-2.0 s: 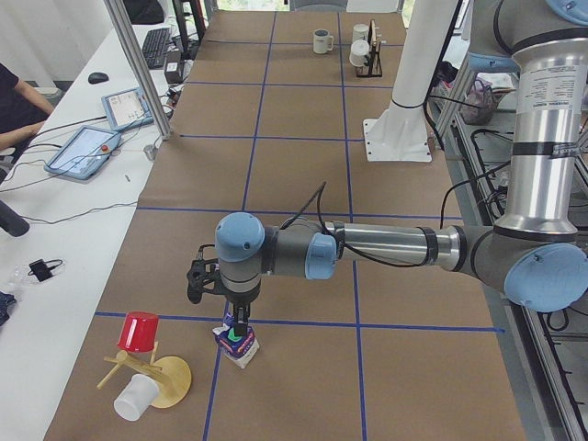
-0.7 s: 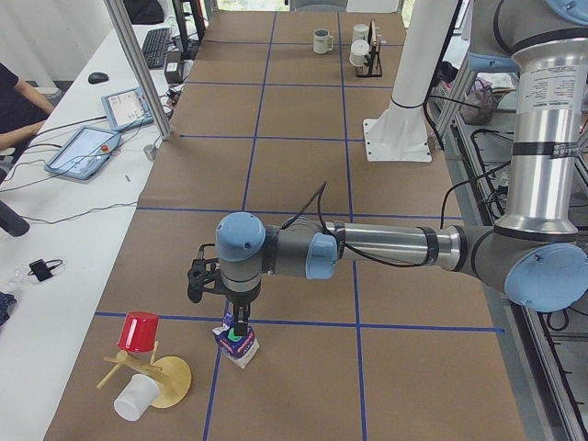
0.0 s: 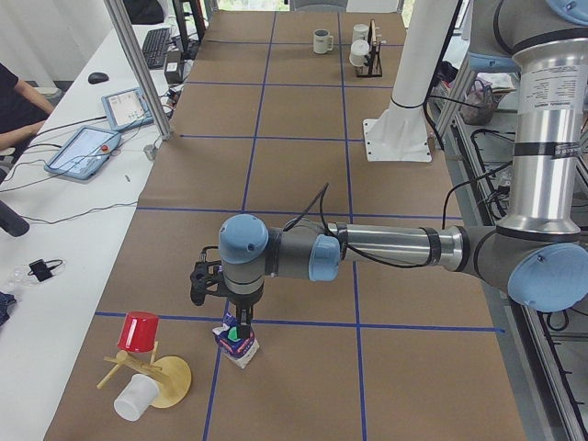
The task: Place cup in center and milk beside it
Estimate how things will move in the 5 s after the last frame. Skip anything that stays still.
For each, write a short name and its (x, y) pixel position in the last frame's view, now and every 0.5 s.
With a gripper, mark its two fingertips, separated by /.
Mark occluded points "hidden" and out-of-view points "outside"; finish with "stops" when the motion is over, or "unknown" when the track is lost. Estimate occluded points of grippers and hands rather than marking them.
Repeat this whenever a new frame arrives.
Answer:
white mug: (322, 41) (322, 41) (322, 41) (322, 41) (322, 41) (322, 41) (322, 41) (322, 41) (316, 40) (300, 39) (271, 49)
robot's left gripper: (244, 331)/(247, 296) (239, 325)/(243, 290) (239, 325)/(243, 290) (245, 331)/(249, 296) (248, 333)/(253, 298) (248, 334)/(253, 299) (248, 334)/(253, 299) (249, 337)/(254, 302) stops
robot's right gripper: (288, 6)/outside (286, 5)/outside (289, 8)/(293, 2) (305, 12)/(307, 6) (320, 21)/(321, 15) (321, 31)/(321, 26) (322, 35)/(322, 30) (323, 37)/(323, 34) (321, 36)/(321, 36) (302, 31)/(302, 31) (270, 42)/(270, 42)

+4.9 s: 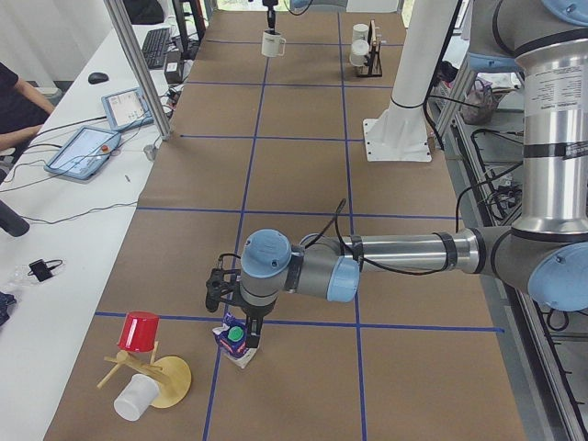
white mug: (272, 44) (265, 70) (257, 95) (254, 117) (257, 121) stops
robot's left gripper: (251, 340)/(255, 304) (253, 343)/(257, 308) (254, 346)/(257, 310) (253, 348)/(257, 312) (253, 349)/(257, 313) (246, 344)/(252, 309) (230, 343)/(244, 310) (211, 347)/(232, 316) (210, 346)/(231, 315) (212, 341)/(233, 312) (214, 341)/(235, 312)
robot's right gripper: (274, 38)/(274, 38) (259, 66)/(260, 66) (255, 99)/(256, 99) (259, 109)/(260, 108) (263, 116)/(265, 114) (251, 106)/(261, 98) (247, 81)/(257, 76) (245, 61)/(254, 56) (248, 44)/(254, 38) (252, 40)/(256, 33) (253, 41)/(257, 33)

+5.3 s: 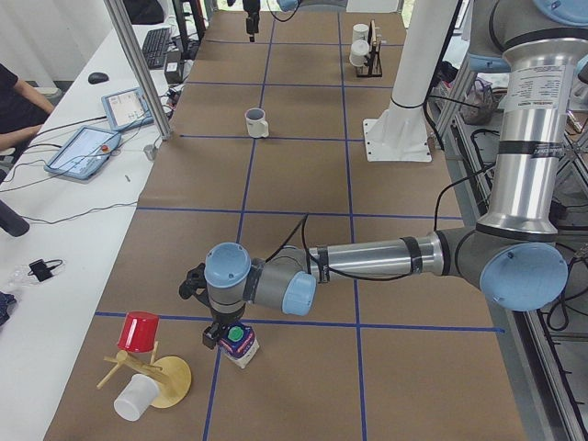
blue and white milk carton: (237, 344) (237, 344) (236, 342) (234, 325) (230, 266) (227, 207) (230, 169) (240, 149) (250, 129) (254, 126) (258, 128)
robot's left gripper: (217, 341)/(238, 312) (220, 348)/(241, 320) (221, 347)/(240, 323) (221, 330)/(233, 315) (212, 271)/(223, 256) (211, 199)/(217, 188) (235, 151)/(237, 141) (253, 124)/(254, 116) (249, 116)/(250, 108) (253, 119)/(253, 112) (256, 120)/(256, 113)
robot's right gripper: (254, 43)/(258, 35) (255, 45)/(258, 36) (255, 45)/(259, 36) (258, 43)/(261, 35) (269, 38)/(272, 30) (279, 29)/(280, 20) (285, 22)/(285, 13) stops

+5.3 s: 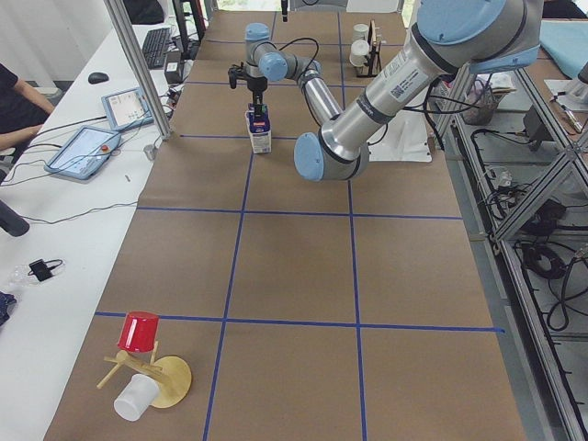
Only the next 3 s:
robot's left gripper: (258, 121)/(257, 113) (255, 117)/(255, 103) (250, 133)/(253, 117) (240, 197)/(248, 177) (231, 269)/(240, 243) (237, 316)/(241, 283) (244, 325)/(246, 291)

